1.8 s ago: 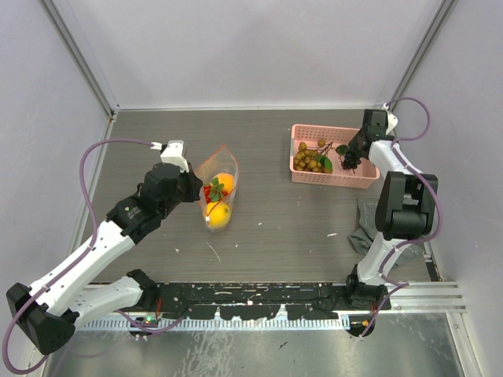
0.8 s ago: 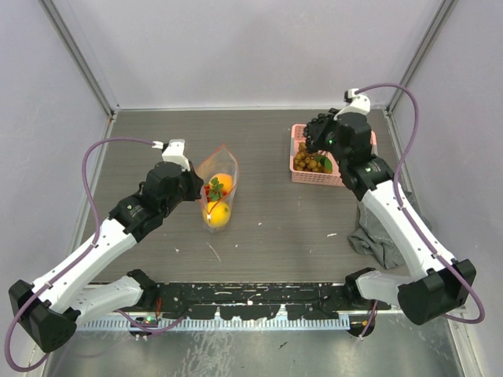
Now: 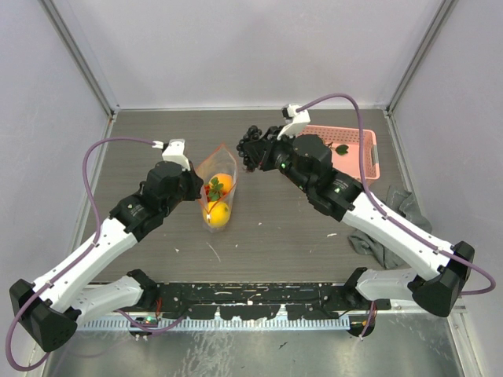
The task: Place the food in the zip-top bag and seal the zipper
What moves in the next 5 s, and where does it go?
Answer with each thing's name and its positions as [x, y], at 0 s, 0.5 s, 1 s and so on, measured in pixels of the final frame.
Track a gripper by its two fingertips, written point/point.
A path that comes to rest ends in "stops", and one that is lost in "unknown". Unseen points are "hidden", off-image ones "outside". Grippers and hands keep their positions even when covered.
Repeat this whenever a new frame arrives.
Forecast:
dark grape bunch: [255, 147] [225, 154] [220, 168] [221, 172] [226, 184] [229, 187] stops
yellow-brown longan bunch with leaves: [312, 159] [312, 159] [312, 159] [312, 159] [312, 159] [312, 159] [312, 159] [312, 159] [312, 159] [315, 159] [319, 150]
robot's right gripper: [246, 144]/[249, 144] [217, 154]/[219, 153] [215, 166]/[217, 166] [216, 168]/[220, 167] [212, 162]/[226, 160] [223, 154]/[239, 150] [267, 148]/[289, 146] [307, 145]/[332, 149] [313, 150]/[335, 155] [319, 147]/[323, 148] [325, 136]/[329, 137]

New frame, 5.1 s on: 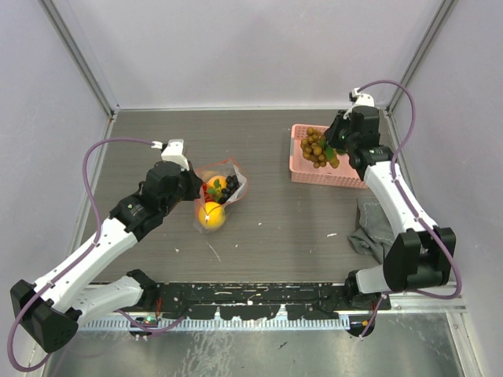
yellow-brown longan bunch with leaves: [319, 148] [288, 155] [264, 160] [243, 171] [226, 185] [232, 194] [230, 196] stops
robot's right gripper: [327, 133]/[330, 134] [300, 138]/[304, 138] [271, 141]/[274, 141] [244, 150]/[247, 148] [234, 161]/[236, 159] [239, 176]/[241, 174] [235, 179]/[237, 177] [236, 173]/[239, 171] [231, 175]/[234, 173] [235, 176]/[238, 174] [226, 179]/[229, 177]

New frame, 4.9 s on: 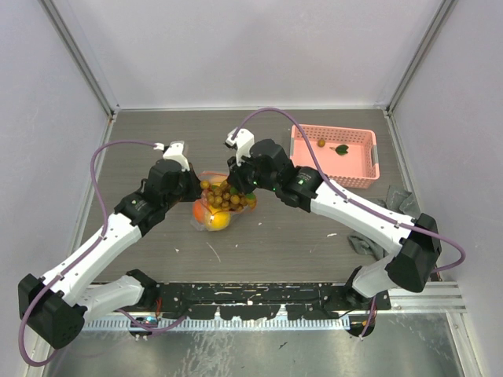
clear zip-top bag with orange zipper: [219, 200] [219, 199] [220, 198] [219, 199] [219, 200] [219, 200] [220, 202] [221, 204] [226, 208] [231, 211] [236, 210]
yellow-brown longan bunch with leaves: [227, 196] [225, 195] [225, 188] [225, 191] [225, 192] [222, 193] [221, 197] [222, 200] [229, 204] [236, 207] [242, 205]
yellow lemon: [218, 218] [217, 218] [217, 215] [214, 215] [215, 216] [214, 217] [214, 219] [214, 221] [219, 222] [224, 224] [227, 223]
robot's left gripper: [202, 185]/[203, 185] [205, 186]/[206, 186] [207, 185]/[208, 185] [207, 186]/[208, 186] [201, 185]/[204, 185] [190, 194]/[198, 191] [199, 215]/[209, 211] [206, 215]/[208, 214] [213, 201]/[214, 201] [224, 209]/[225, 209] [226, 211]/[227, 211]
robot's right gripper: [228, 180]/[231, 178] [215, 179]/[218, 176] [223, 167]/[227, 165] [221, 177]/[224, 175] [230, 175]/[233, 173] [225, 180]/[228, 178] [224, 184]/[227, 182] [222, 189]/[225, 186] [236, 190]/[239, 187] [244, 196]/[247, 193] [247, 194]/[251, 191]

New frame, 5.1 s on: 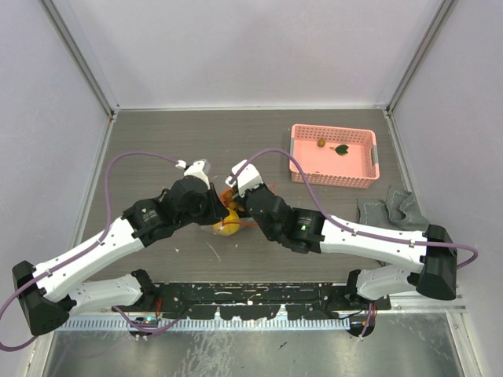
yellow-brown longan bunch with leaves: [244, 204] [256, 202] [249, 209] [246, 213] [248, 214] [247, 214] [246, 214] [245, 214] [243, 214] stops
robot's left gripper: [227, 212]/[228, 212] [231, 213]/[232, 213] [229, 213]/[230, 213] [228, 213]/[229, 213] [228, 213]/[229, 213] [226, 214]/[226, 214] [215, 211]/[216, 211] [208, 215]/[217, 216] [194, 226]/[212, 227] [211, 231]/[223, 234] [214, 226]/[216, 226]
robot's right gripper: [244, 186]/[247, 184] [242, 188]/[245, 186] [234, 203]/[250, 189] [258, 212]/[277, 201] [269, 221]/[284, 216] [271, 218]/[271, 217] [268, 197]/[268, 197] [266, 200]/[267, 200] [263, 194]/[263, 194] stops

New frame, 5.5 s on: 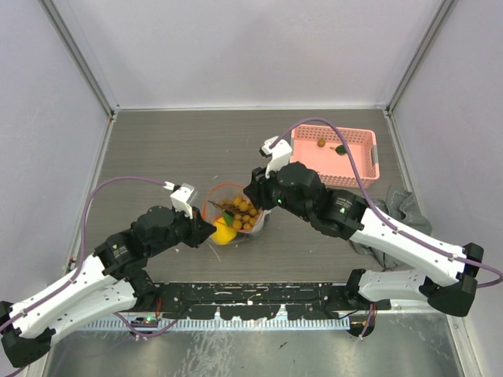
dark grape bunch: [240, 234] [239, 235] [238, 237] [235, 237] [233, 238] [230, 238] [227, 238] [232, 237] stops
yellow lemon: [224, 231] [222, 233] [220, 235] [217, 234] [214, 233] [211, 232] [208, 231] [211, 232] [214, 230] [217, 227] [217, 227]
robot's left gripper: [213, 226]/[215, 227] [213, 226]/[215, 227] [212, 226]/[214, 227] [204, 227]/[206, 228] [202, 222]/[204, 223] [203, 220]/[205, 221] [205, 220]/[207, 221] [208, 219]/[212, 221] [210, 215]/[219, 221] [215, 208]/[216, 208] [215, 212]/[216, 212]
robot's right gripper: [245, 190]/[253, 186] [217, 204]/[222, 201] [209, 214]/[212, 212] [214, 213]/[217, 211] [225, 214]/[232, 208] [223, 223]/[233, 207] [216, 231]/[222, 220] [226, 218]/[226, 218] [234, 217]/[234, 217] [236, 218]/[236, 218] [231, 212]/[239, 196]

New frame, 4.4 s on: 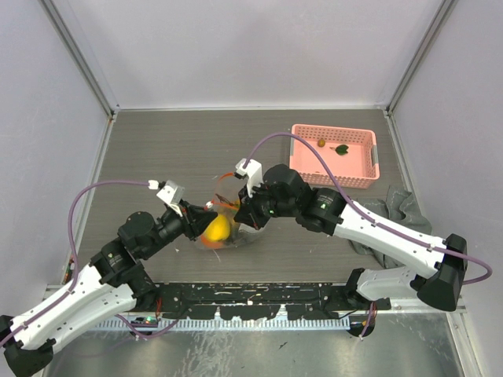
clear zip-top bag with orange zipper: [230, 217] [237, 221] [243, 225] [243, 226] [243, 226] [245, 226] [248, 225] [249, 226] [252, 225] stops
dark grape bunch: [236, 236] [234, 238] [233, 240] [233, 240] [232, 240] [233, 240] [235, 240] [237, 239] [240, 238] [243, 238] [246, 239]
yellow-brown longan bunch with leaves: [240, 210] [246, 214] [251, 220] [251, 220] [251, 221] [254, 223] [257, 226] [260, 226] [263, 224] [264, 221] [265, 217]
robot's left gripper: [214, 210]/[217, 211] [216, 210]/[216, 211] [214, 213]/[215, 214] [215, 213]/[216, 214] [216, 214]/[216, 214] [215, 213]/[215, 214] [216, 208]/[221, 212] [224, 211]/[225, 211] [220, 208]/[220, 209] [223, 205]/[232, 215] [235, 208]/[235, 209]
robot's right gripper: [236, 218]/[236, 218] [236, 219]/[241, 212] [219, 205]/[223, 183] [209, 213]/[209, 194] [208, 213]/[208, 204] [215, 208]/[215, 206] [217, 209]/[217, 207] [218, 209]/[218, 206] [233, 204]/[234, 202] [228, 203]/[228, 201] [227, 208]/[227, 205]

